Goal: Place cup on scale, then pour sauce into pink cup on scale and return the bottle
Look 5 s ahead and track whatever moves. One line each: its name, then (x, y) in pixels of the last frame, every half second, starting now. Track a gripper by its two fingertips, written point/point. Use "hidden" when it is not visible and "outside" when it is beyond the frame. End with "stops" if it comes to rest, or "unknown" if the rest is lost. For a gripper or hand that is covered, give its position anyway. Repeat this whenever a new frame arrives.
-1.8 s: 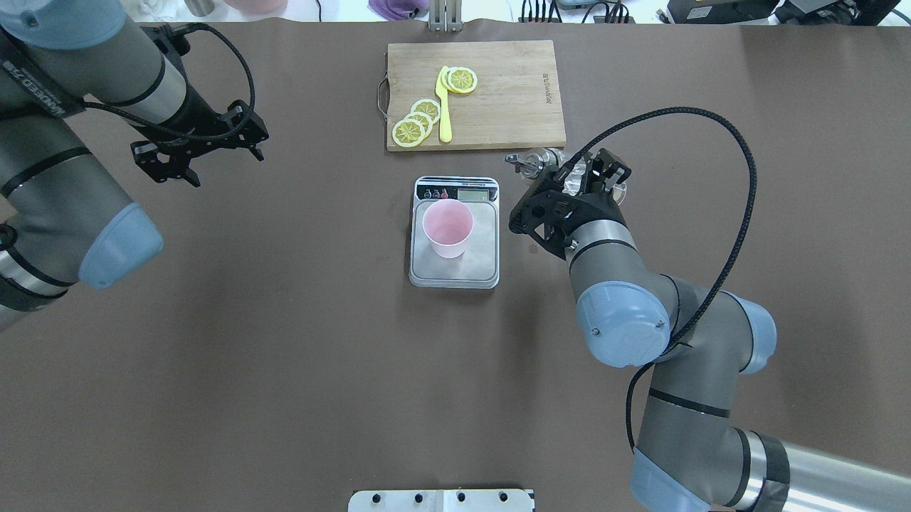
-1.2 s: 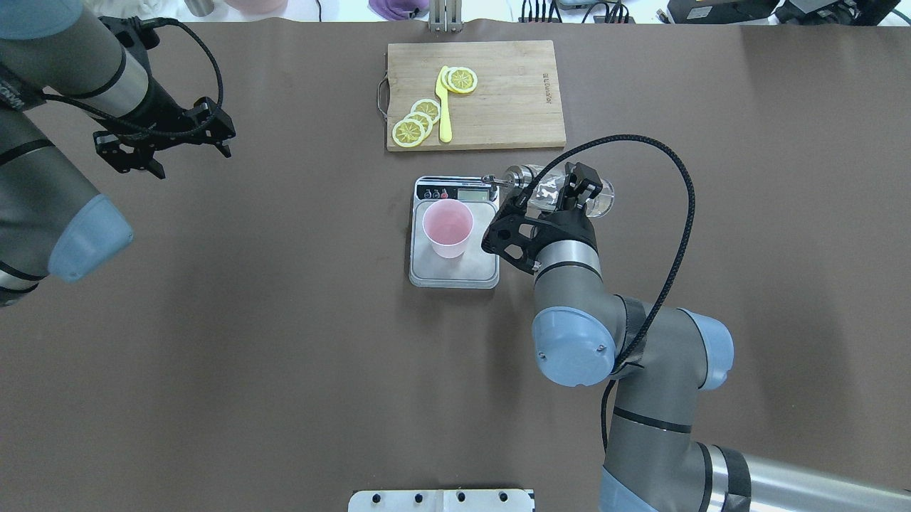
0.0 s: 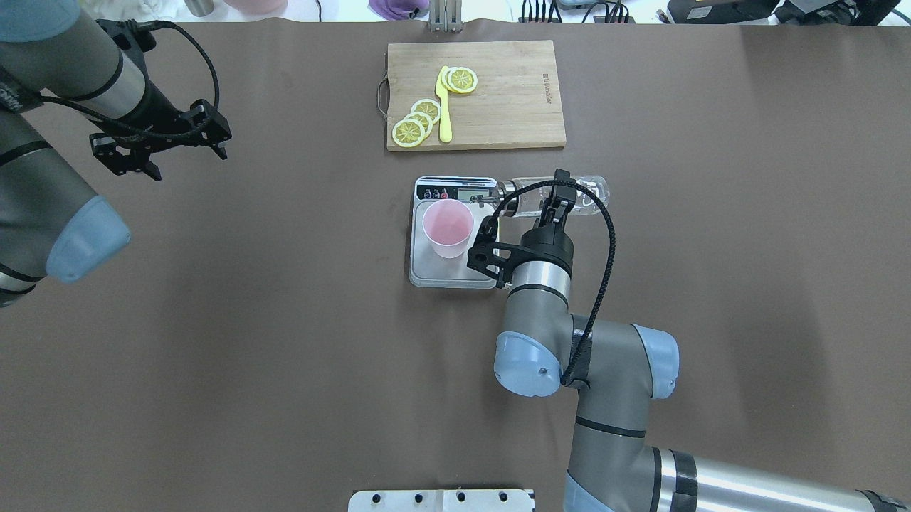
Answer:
clear glass sauce bottle with metal spout: (552, 196) (552, 195) (552, 194) (552, 193) (552, 191) (552, 189) (551, 187) (548, 185) (545, 183) (562, 175) (594, 161)
robot's right gripper: (548, 202)/(561, 174) (548, 199)/(558, 170) (547, 198)/(556, 170) (549, 198)/(555, 170) (549, 194)/(553, 166) (551, 192)/(553, 164) (550, 190)/(551, 163) (536, 197)/(547, 170) (528, 191)/(549, 164) (542, 182)/(574, 159) (555, 177)/(593, 162)

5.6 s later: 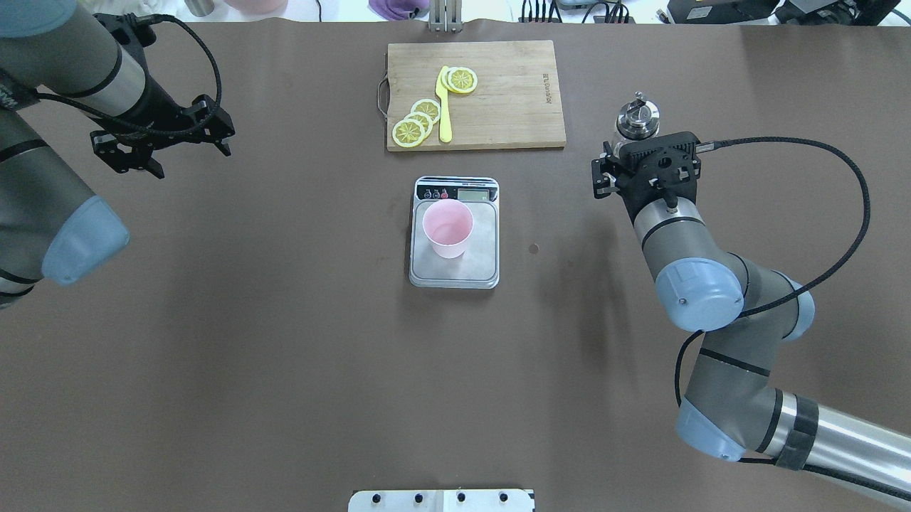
clear glass sauce bottle with metal spout: (631, 146) (669, 135) (677, 137) (683, 141) (683, 142) stops
robot's right gripper: (607, 147)/(647, 138) (640, 130)/(677, 125) (651, 128)/(687, 125) (660, 138)/(695, 135) (659, 140)/(695, 137) (658, 138)/(699, 135) (656, 140)/(706, 136) (670, 147)/(721, 144) (668, 164)/(718, 162) (695, 192)/(746, 188) (748, 209)/(803, 204)

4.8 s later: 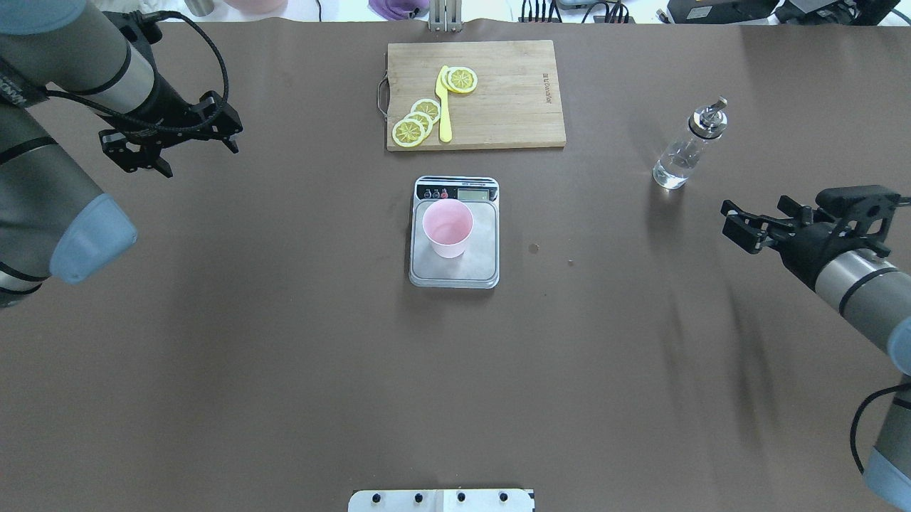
robot's left gripper: (171, 170)/(231, 149) (171, 170)/(232, 148) (171, 170)/(232, 148) (172, 166)/(234, 144) (119, 122)/(185, 108) outside/(22, 66) outside outside outside outside outside
robot's right gripper: (723, 204)/(776, 200) (768, 199)/(824, 194) (834, 120)/(894, 117) (879, 84)/outside outside outside outside outside outside outside outside

